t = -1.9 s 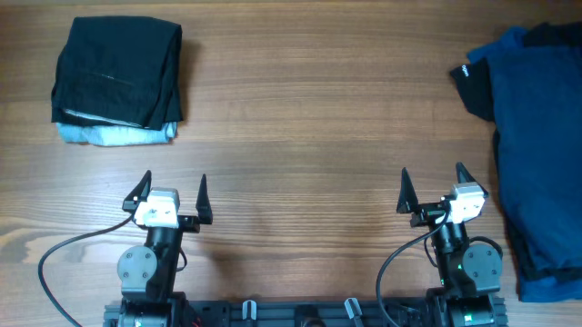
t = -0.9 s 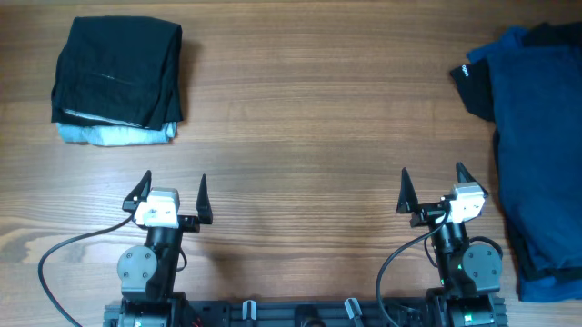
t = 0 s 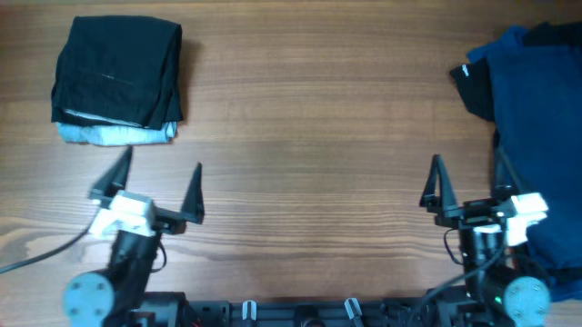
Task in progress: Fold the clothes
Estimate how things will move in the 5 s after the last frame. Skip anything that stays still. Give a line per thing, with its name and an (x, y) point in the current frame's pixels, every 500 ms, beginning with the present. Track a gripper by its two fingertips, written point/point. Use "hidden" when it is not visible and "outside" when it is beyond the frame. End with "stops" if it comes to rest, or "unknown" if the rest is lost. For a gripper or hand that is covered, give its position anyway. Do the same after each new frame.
blue shorts: (543, 154) (543, 154) (543, 154) (543, 154) (544, 154) (549, 156) (387, 141) (366, 145) (346, 149) (346, 149) (343, 130)
robot's left gripper: (135, 148)/(197, 162) (133, 23)/(194, 35) (161, 41)/(212, 47) stops
robot's right gripper: (435, 156)/(491, 149) (469, 10)/(538, 14) (514, 43)/(569, 47) (491, 77)/(522, 81) (494, 85)/(512, 89) (520, 68)/(522, 68) (304, 93)/(306, 92) (297, 114)/(331, 105) (417, 135)/(445, 147) (434, 142)/(452, 151) (436, 97)/(436, 97)

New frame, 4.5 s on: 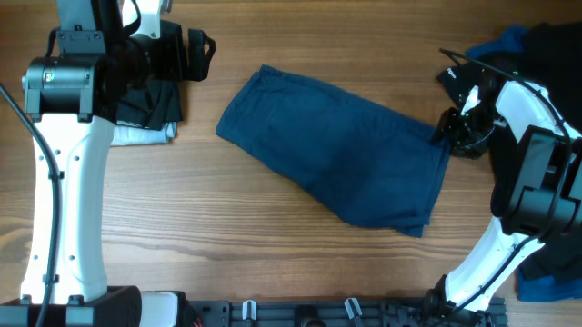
blue shorts: (346, 149) (343, 130) (338, 123) stops
robot's left gripper: (161, 41)/(212, 47) (161, 41)/(212, 47) (161, 41)/(212, 47) (161, 42)/(212, 47) (161, 40)/(212, 46) (173, 47)/(220, 50) (225, 83)/(256, 85) (224, 90)/(253, 93) (235, 95)/(242, 95) (240, 89)/(243, 90) (251, 120)/(251, 120)
robot's right gripper: (434, 142)/(452, 151) (436, 97)/(436, 97) (422, 93)/(455, 96) (434, 163)/(436, 164) (426, 117)/(444, 122) (414, 107)/(455, 117) (415, 94)/(456, 104) stops

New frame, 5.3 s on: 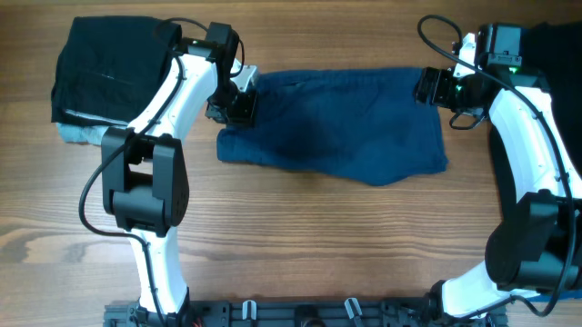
robot's left gripper: (247, 124)/(254, 124) (235, 96)/(261, 100) (226, 78)/(257, 85) (225, 85)/(253, 92) (237, 94)/(247, 97) (256, 108)/(256, 108) (254, 109)/(256, 110) stops
robot's right gripper: (416, 90)/(457, 100) (416, 95)/(458, 105) (416, 95)/(458, 105) (416, 95)/(458, 105) (416, 95)/(458, 105) (407, 99)/(446, 97) (403, 73)/(431, 55) (398, 79)/(423, 62) (402, 69)/(419, 64) (405, 73)/(434, 61) (394, 76)/(426, 60)

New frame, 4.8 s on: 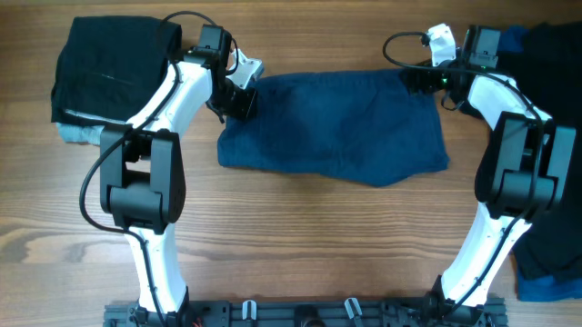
blue shorts: (338, 126) (338, 126) (338, 126) (338, 136) (337, 145) (330, 164) (327, 162) (324, 145) (324, 113) (322, 114) (318, 134)
robot's left gripper: (252, 112)/(256, 114) (251, 112)/(257, 113) (252, 112)/(256, 113) (251, 95)/(251, 95) (235, 138)/(235, 138) (234, 152)/(234, 152) (241, 177)/(241, 177) (247, 149)/(247, 149) (240, 102)/(240, 102) (215, 99)/(215, 99) (213, 182)/(214, 182)
robot's right gripper: (401, 74)/(435, 60) (390, 78)/(420, 63) (405, 74)/(405, 74) (416, 91)/(416, 91) (432, 147)/(432, 147) (422, 193)/(423, 193) (406, 199)/(407, 199) (401, 158)/(401, 158) (406, 107)/(406, 107) (420, 115)/(421, 115) (412, 202)/(412, 202)

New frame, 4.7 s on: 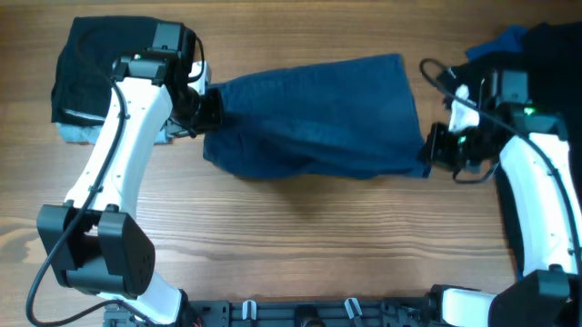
blue shorts: (320, 123) (317, 141) (315, 154) (315, 164) (314, 155) (313, 148) (311, 147) (299, 140) stops
robot's left gripper: (213, 128)/(214, 128) (198, 211)/(225, 203) (215, 153)/(215, 153) (232, 156)/(232, 156) (240, 112)/(240, 112) (237, 99)/(237, 99) (265, 95)/(265, 95) (227, 103)/(227, 103) (226, 93)/(227, 93) (216, 111)/(220, 109) (214, 113)/(221, 111)
robot's right gripper: (420, 158)/(420, 158) (404, 201)/(428, 214) (432, 153)/(433, 153) (407, 148)/(407, 148) (408, 116)/(413, 117) (416, 83)/(434, 87) (407, 76)/(447, 85) (408, 66)/(448, 75) (401, 73)/(432, 86) (394, 138)/(409, 145) (404, 155)/(414, 170)

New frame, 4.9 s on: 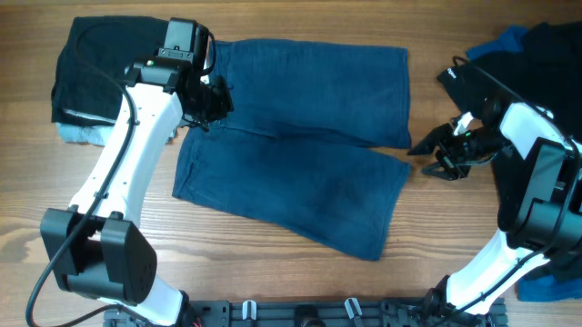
blue shorts: (298, 140) (310, 134) (321, 127) (321, 127) (321, 127) (322, 128) stops
robot's left gripper: (214, 112)/(221, 110) (214, 113)/(221, 111) (208, 115)/(226, 110) (207, 146)/(236, 136) (260, 128)/(260, 128) (264, 140)/(264, 139) (263, 140)/(263, 140) (262, 140)/(262, 140) (252, 112)/(252, 112) (254, 162)/(254, 162) (254, 164)/(254, 164)
robot's right gripper: (410, 154)/(422, 169) (406, 160)/(407, 160) (431, 113)/(443, 121) (416, 196)/(427, 205) (371, 142)/(371, 142) (290, 126)/(290, 127) (337, 141)/(339, 142) (407, 135)/(409, 137) (419, 115)/(419, 115) (340, 162)/(341, 162) (403, 173)/(403, 174)

